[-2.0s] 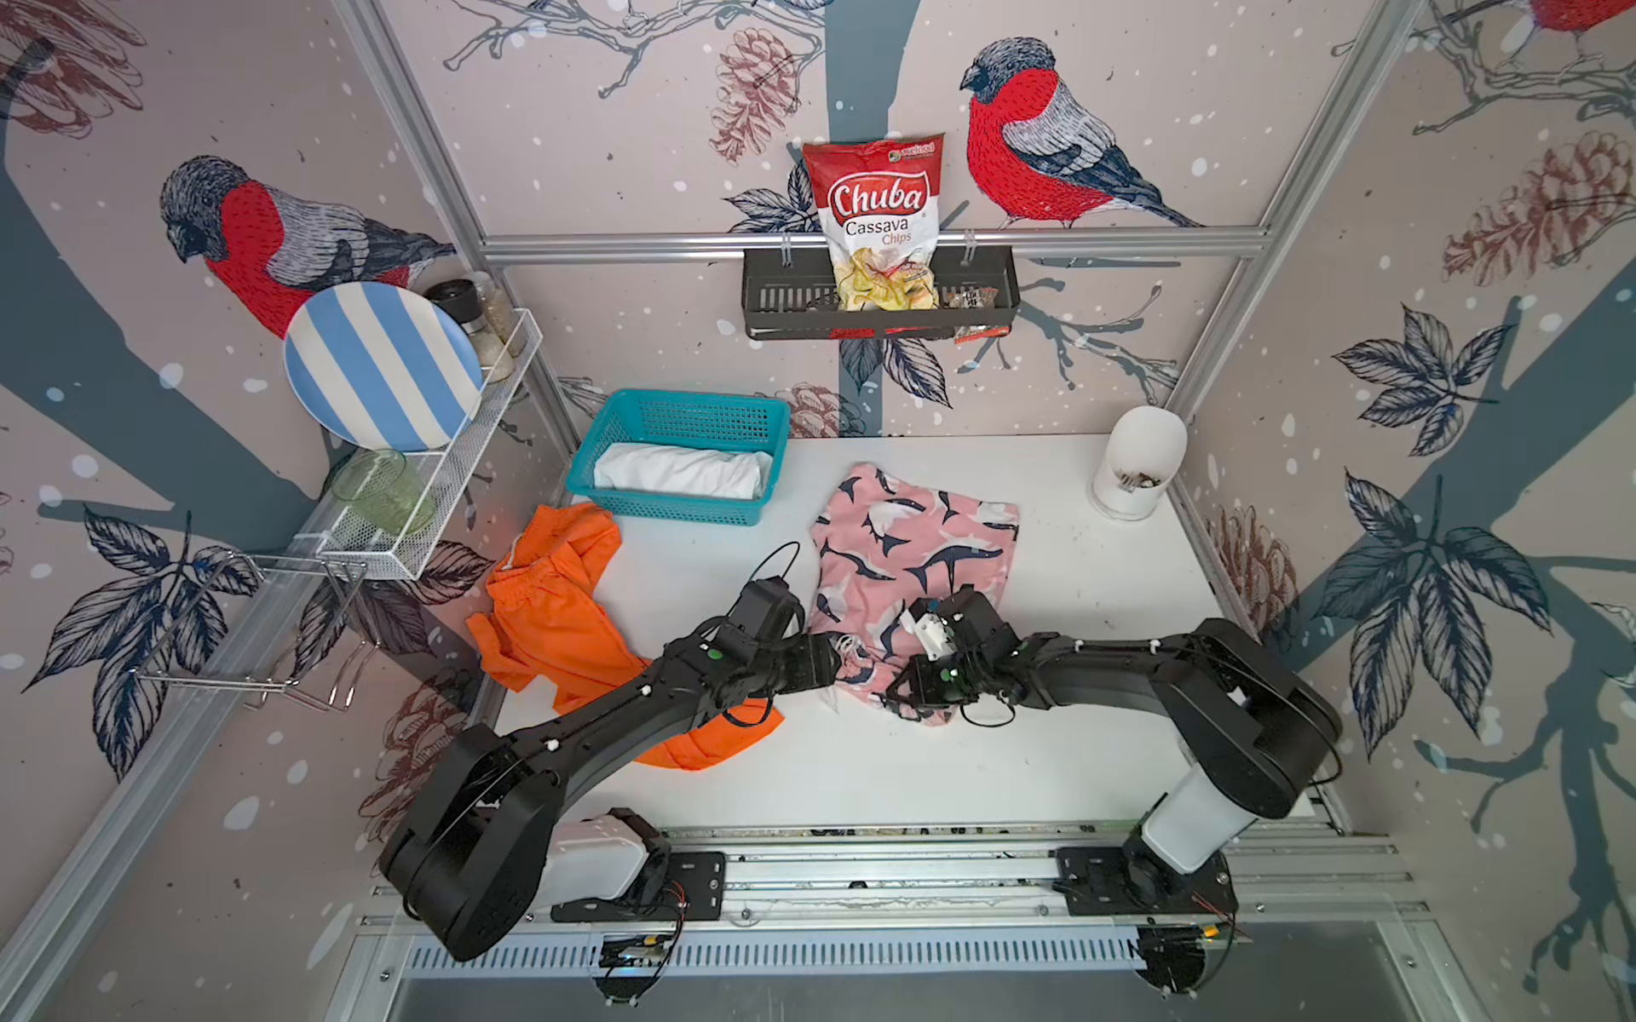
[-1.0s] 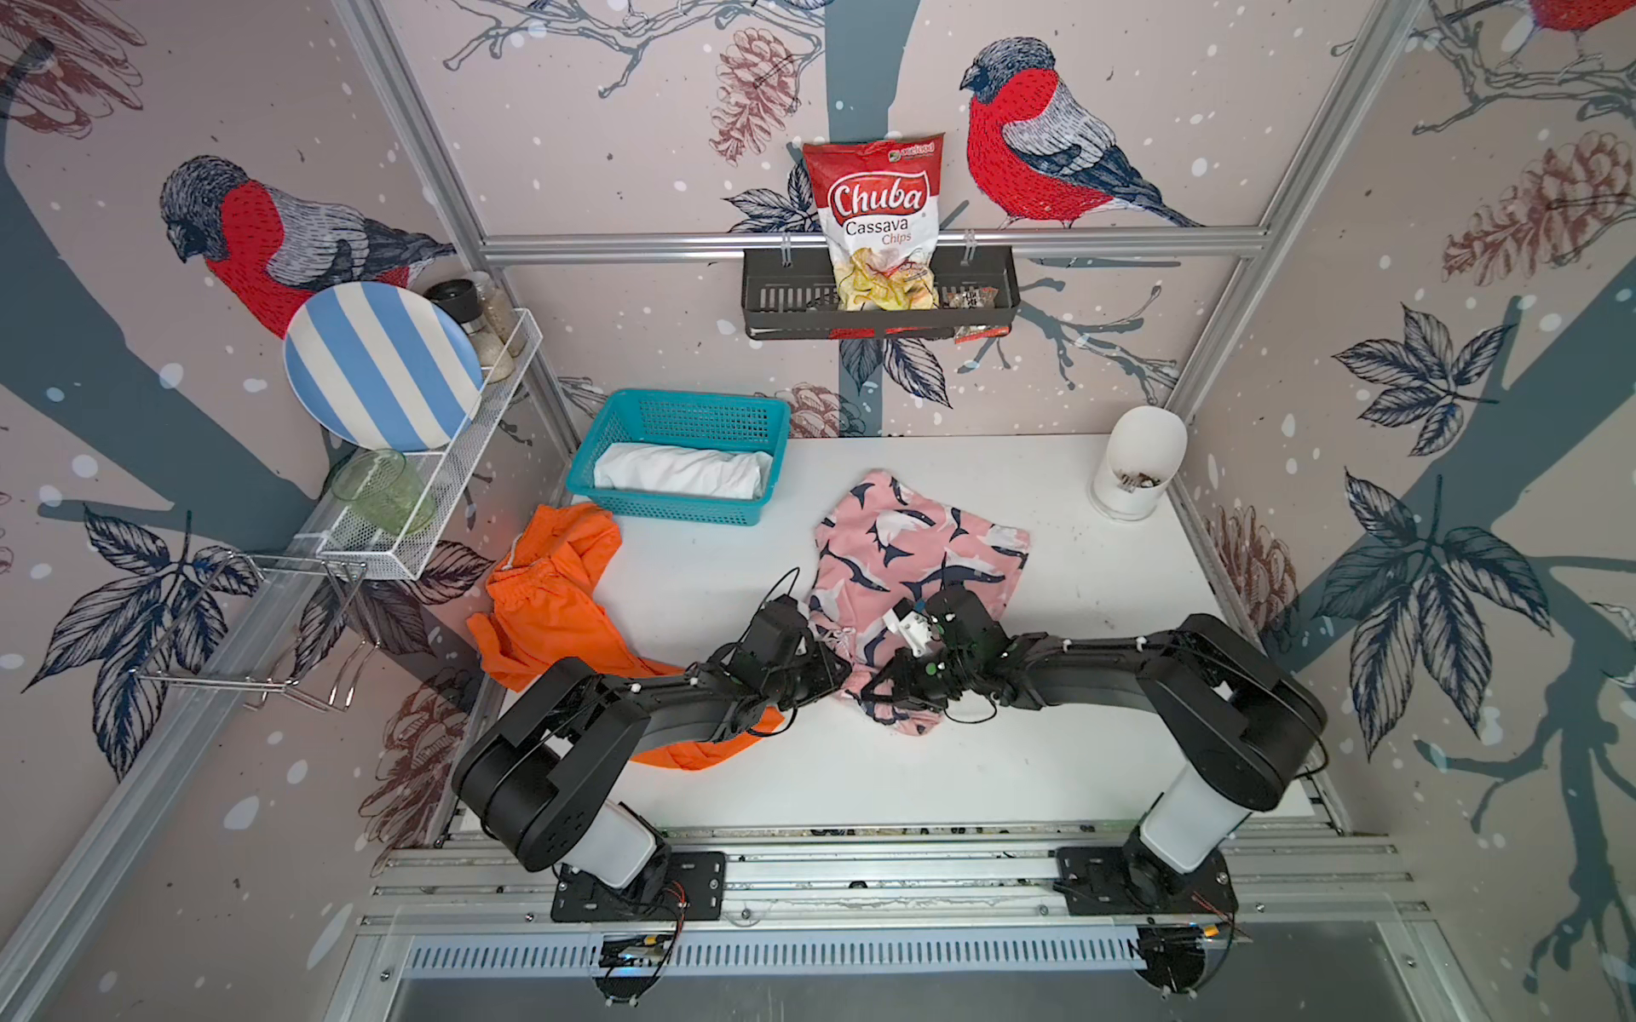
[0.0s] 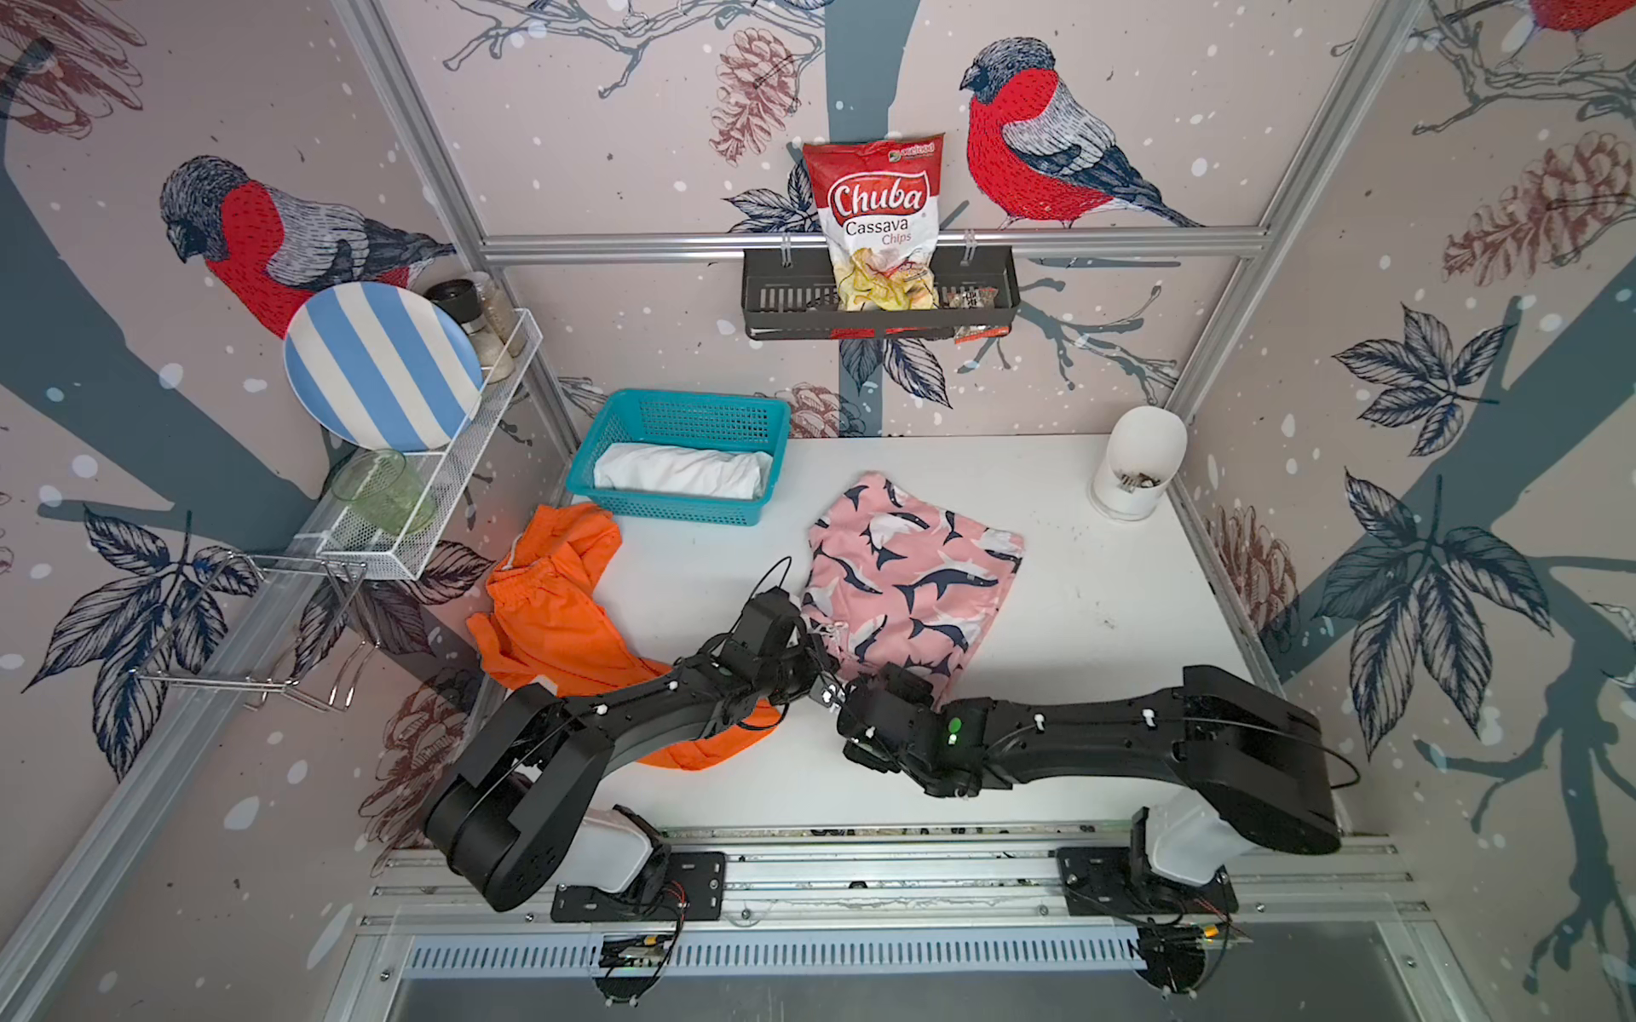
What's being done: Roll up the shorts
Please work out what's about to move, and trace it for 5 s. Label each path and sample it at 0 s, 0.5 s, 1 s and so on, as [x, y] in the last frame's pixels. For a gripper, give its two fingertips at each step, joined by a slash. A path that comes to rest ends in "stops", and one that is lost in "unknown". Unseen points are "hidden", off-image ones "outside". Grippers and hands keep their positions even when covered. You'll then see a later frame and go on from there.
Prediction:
robot's left gripper: [835, 665]/[837, 664] [830, 666]/[832, 665] [833, 664]/[835, 662] [827, 669]/[834, 664] [777, 641]/[797, 631] [777, 644]/[806, 635] [801, 634]/[823, 629] [797, 640]/[815, 636] [797, 640]/[815, 636] [790, 640]/[812, 635] [765, 632]/[804, 618]
robot's right gripper: [855, 726]/[881, 674] [847, 712]/[869, 676] [858, 722]/[886, 677] [866, 690]/[867, 689] [857, 713]/[859, 711] [861, 702]/[863, 702] [865, 704]/[867, 704] [875, 666]/[903, 659] [843, 711]/[880, 668] [868, 700]/[877, 689] [857, 702]/[860, 700]

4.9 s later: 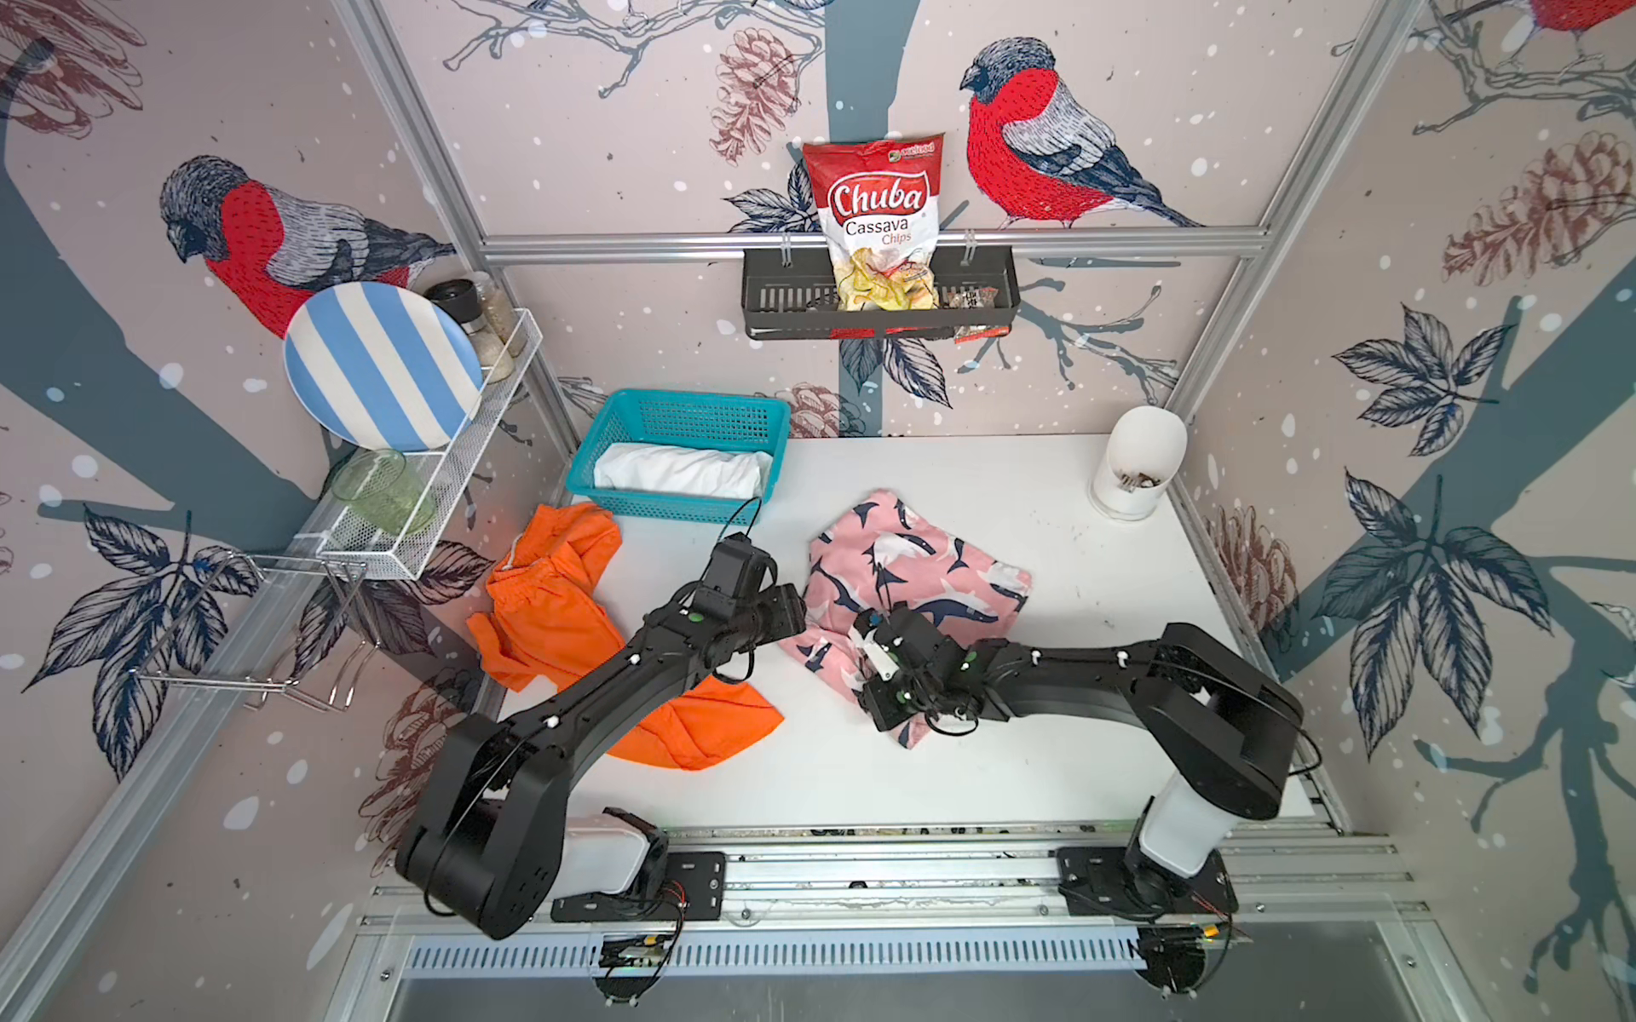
robot's left gripper: [767, 619]/[804, 608] [786, 667]/[824, 645] [813, 646]/[818, 643] [814, 644]/[818, 642] [811, 644]/[823, 638] [773, 625]/[811, 614] [795, 625]/[832, 619] [793, 623]/[824, 620] [794, 623]/[825, 620] [790, 621]/[826, 617] [780, 628]/[821, 613]
robot's right gripper: [862, 704]/[865, 702] [844, 704]/[846, 704] [847, 696]/[869, 688] [839, 729]/[877, 682] [870, 704]/[871, 703] [855, 713]/[857, 712] [863, 708]/[866, 708] [861, 679]/[894, 670] [840, 711]/[879, 672] [868, 692]/[881, 682] [864, 703]/[870, 702]

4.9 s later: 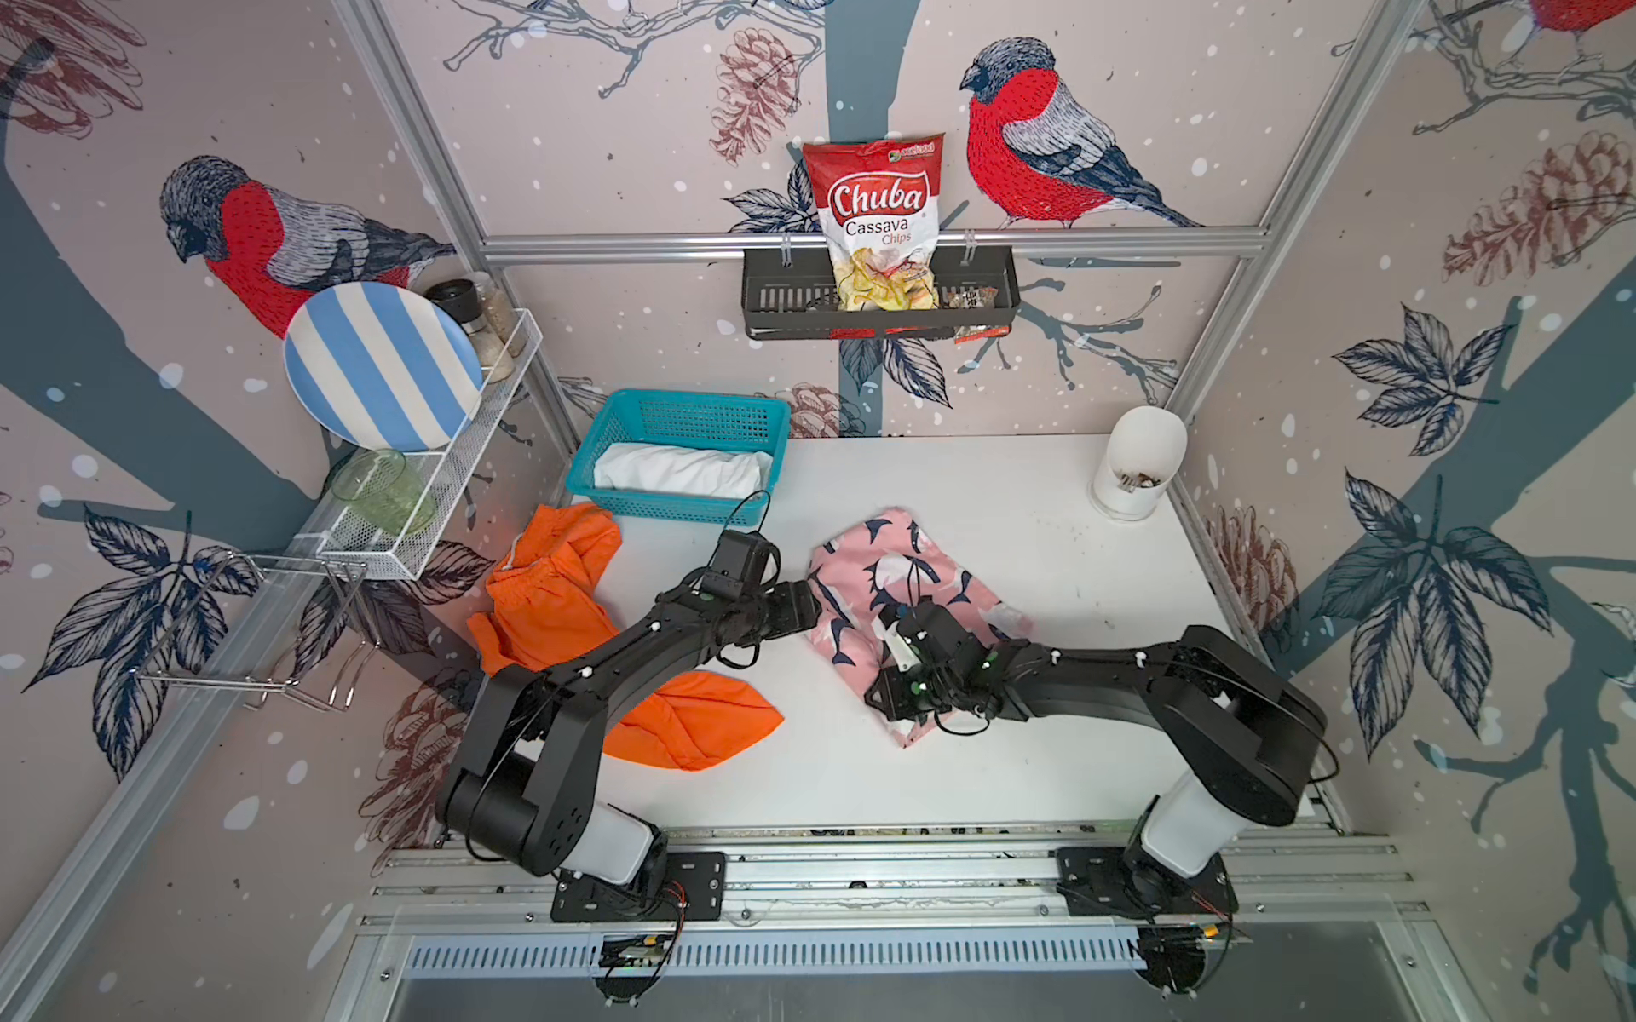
pink shark-print shorts: [902, 621] [902, 636] [897, 634] [901, 634] [904, 634] [904, 637] [896, 648] [892, 662] stops
robot's left gripper: [778, 621]/[819, 608] [804, 647]/[840, 633] [804, 638]/[833, 629] [807, 635]/[837, 627] [810, 633]/[840, 625] [805, 635]/[839, 626] [780, 625]/[820, 616] stops
robot's right gripper: [867, 700]/[874, 698] [854, 706]/[860, 709] [856, 675]/[881, 674] [823, 695]/[870, 666] [838, 729]/[883, 693] [876, 708]/[889, 699] [844, 717]/[852, 716] [863, 706]/[874, 710] [854, 679]/[896, 669] [844, 728]/[890, 695] [872, 719]/[884, 711]

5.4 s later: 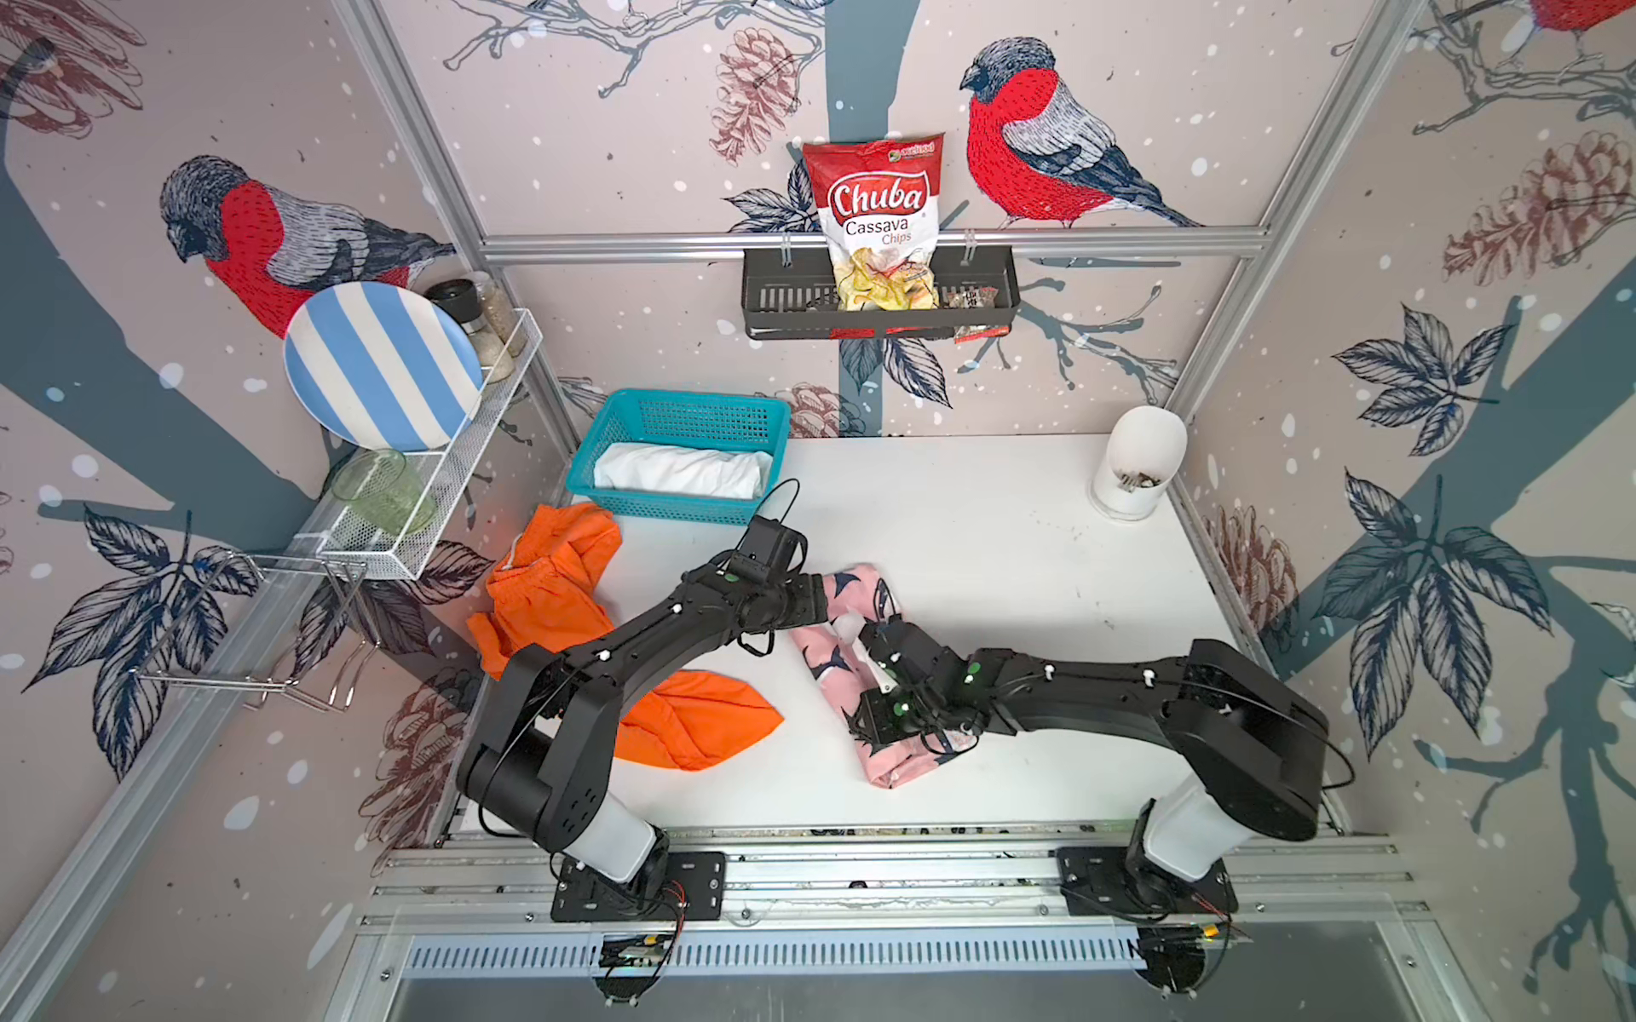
robot's left gripper: [783, 610]/[826, 602] [792, 625]/[828, 619] [801, 623]/[836, 618] [801, 623]/[837, 617] [796, 618]/[836, 612] [788, 594]/[832, 586] [829, 621]/[867, 614] [839, 623]/[871, 619] [838, 623]/[871, 619] [832, 614]/[868, 609] [820, 611]/[859, 604]
robot's right gripper: [853, 727]/[862, 724] [875, 715]/[883, 718] [868, 689]/[907, 685] [848, 720]/[896, 693] [879, 712]/[890, 707] [890, 712]/[897, 713] [915, 715]/[921, 720] [902, 682]/[937, 685] [877, 711]/[929, 686] [913, 714]/[927, 707] [901, 717]/[910, 717]

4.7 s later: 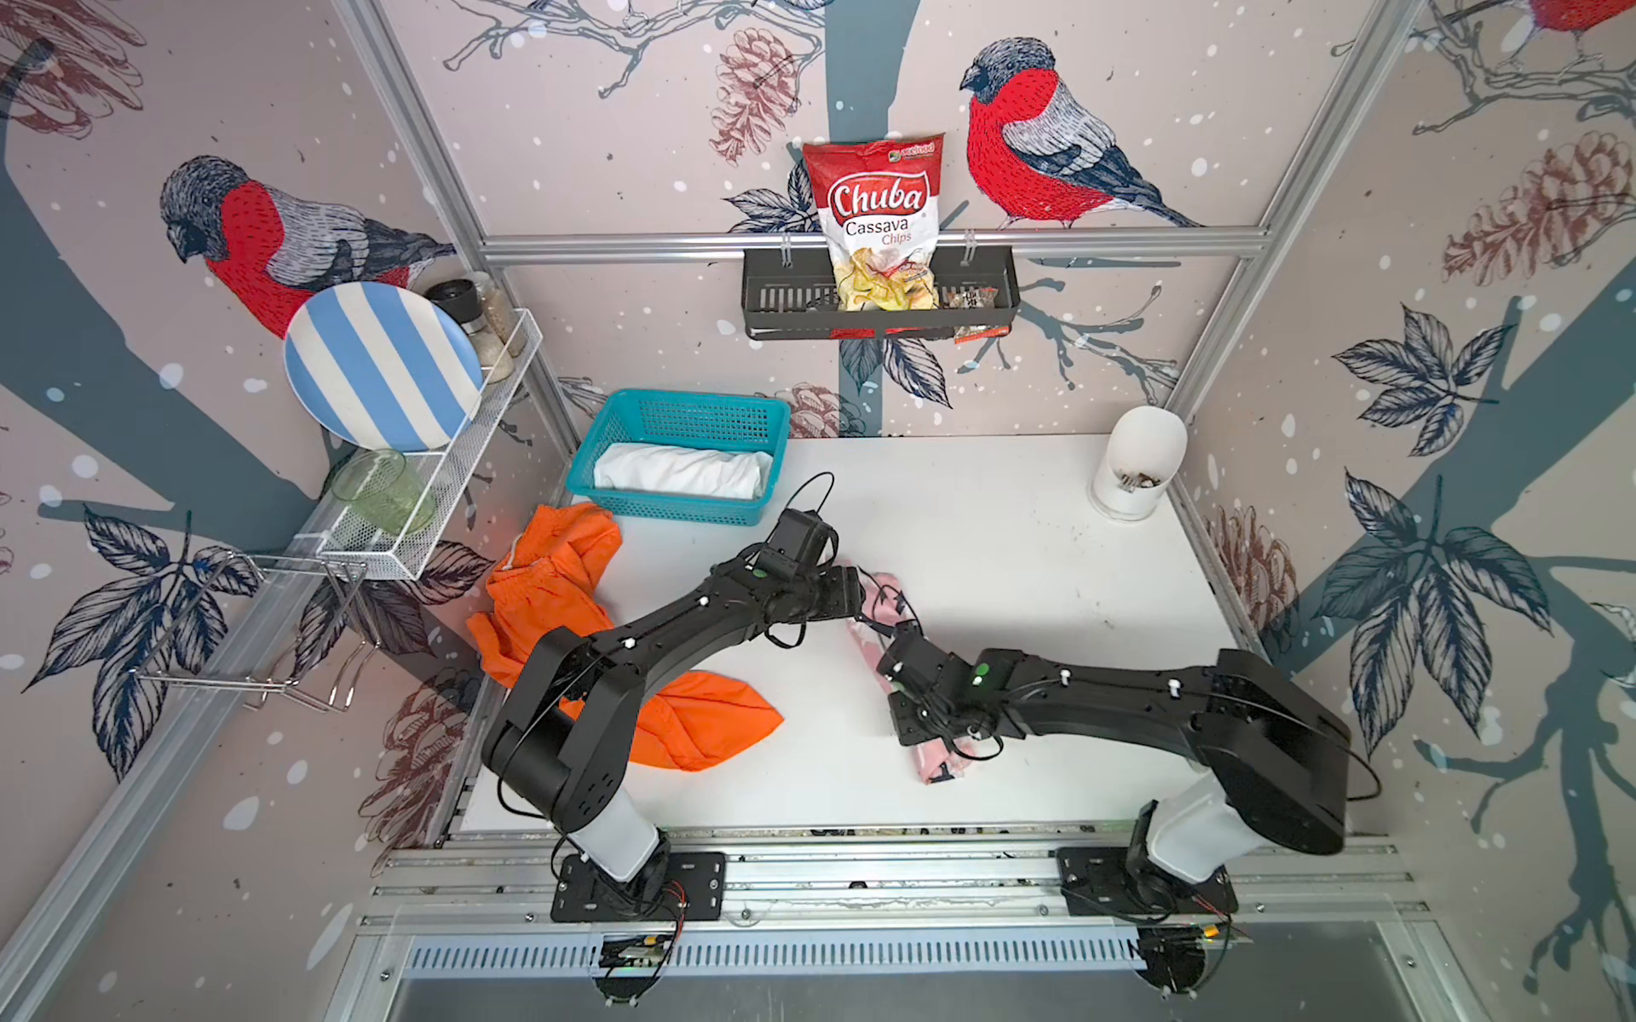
pink shark-print shorts: [907, 675] [912, 675] [920, 679] [926, 685] [928, 685] [936, 687] [941, 687] [882, 606] [789, 488] [719, 405] [697, 404]
robot's left gripper: [825, 601]/[864, 595] [833, 612]/[871, 605] [856, 615]/[890, 610] [839, 569]/[874, 562] [866, 647]/[903, 640] [905, 680]/[940, 669] [933, 678]/[947, 673] [910, 603]/[916, 601] [801, 449]/[807, 445] [709, 381]/[712, 374] [699, 407]/[701, 398]
robot's right gripper: [900, 718]/[913, 715] [913, 719]/[920, 721] [925, 725]/[930, 727] [930, 731]/[935, 734] [933, 730]/[937, 733] [937, 731]/[942, 735] [940, 730]/[946, 734] [956, 654]/[979, 666] [974, 623]/[1003, 636] [973, 630]/[1003, 642] [978, 641]/[1008, 651]

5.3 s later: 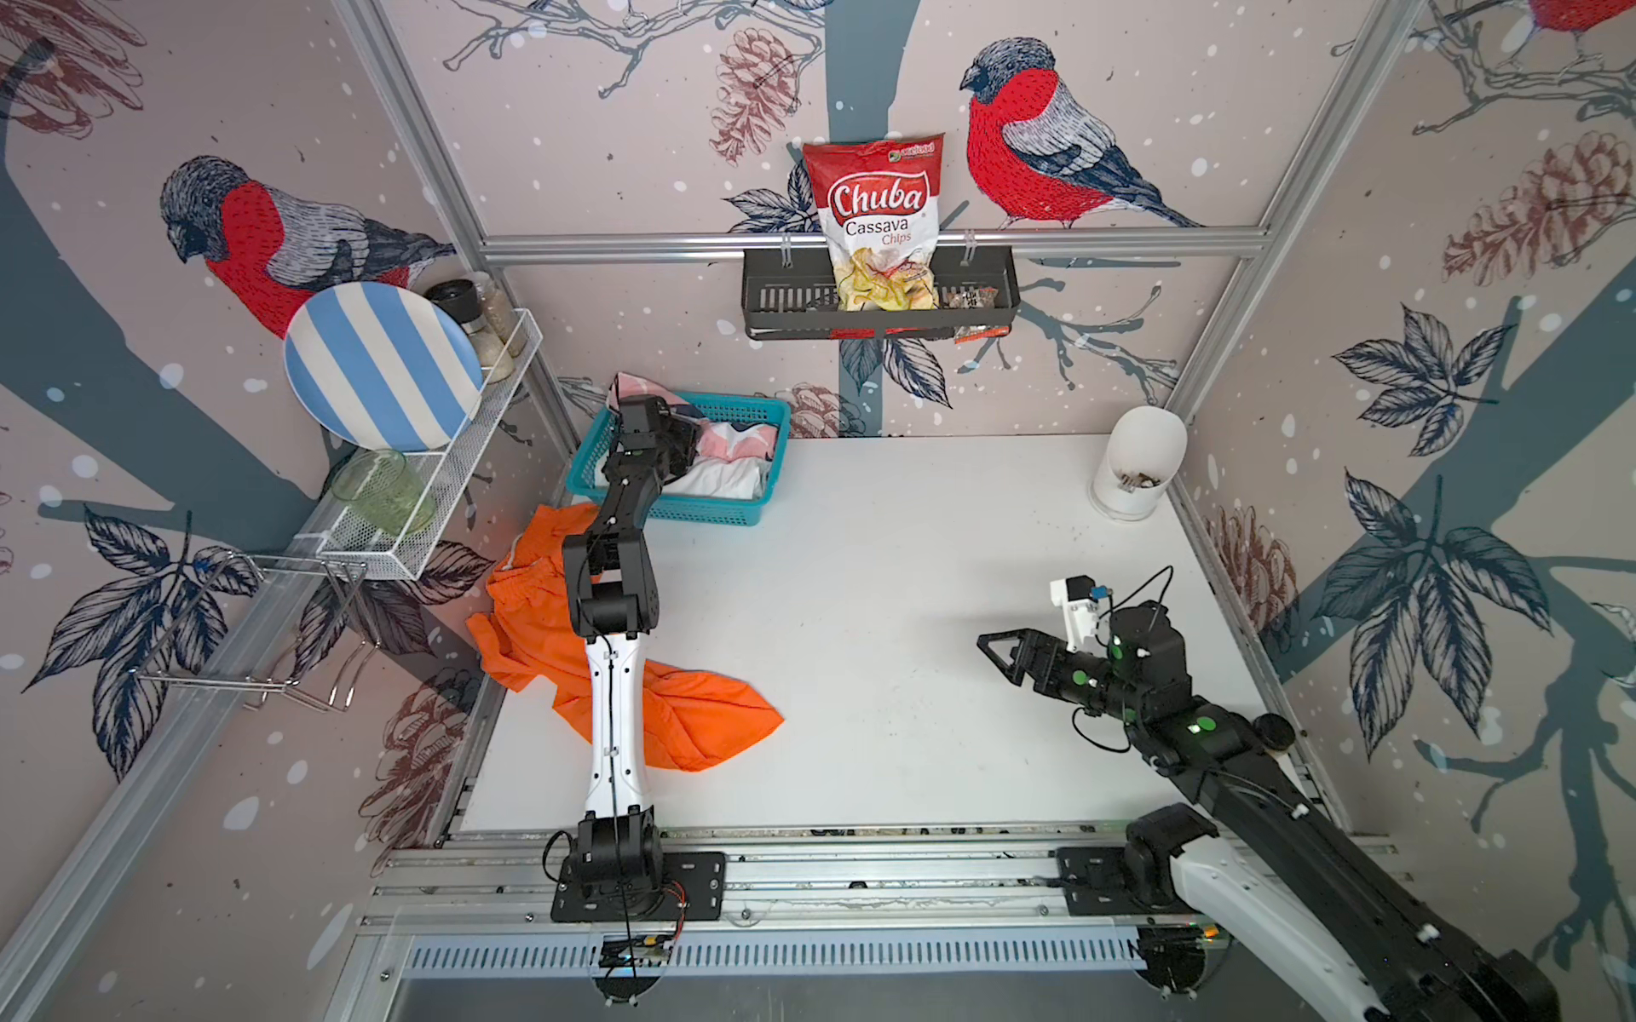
orange shorts: [590, 649] [590, 649] [590, 649] [590, 649] [592, 651] [593, 654] [650, 654] [706, 654] [765, 655] [833, 657] [874, 659]
robot's left gripper: [697, 438]/[699, 425] [683, 446]/[687, 398] [684, 436]/[690, 382] [676, 497]/[721, 460] [606, 539]/[665, 510] [596, 559]/[654, 531] [587, 560]/[642, 530] [592, 560]/[645, 530] [641, 573]/[685, 549] [682, 637]/[722, 611] [701, 649]/[716, 637]
robot's right gripper: [981, 640]/[1012, 651] [983, 631]/[1016, 642] [950, 630]/[983, 636] [819, 675]/[856, 661] [717, 715]/[754, 693] [684, 740]/[717, 711] [666, 753]/[689, 731] [737, 713]/[738, 712] [959, 649]/[960, 649] [942, 576]/[972, 572] [795, 607]/[822, 590]

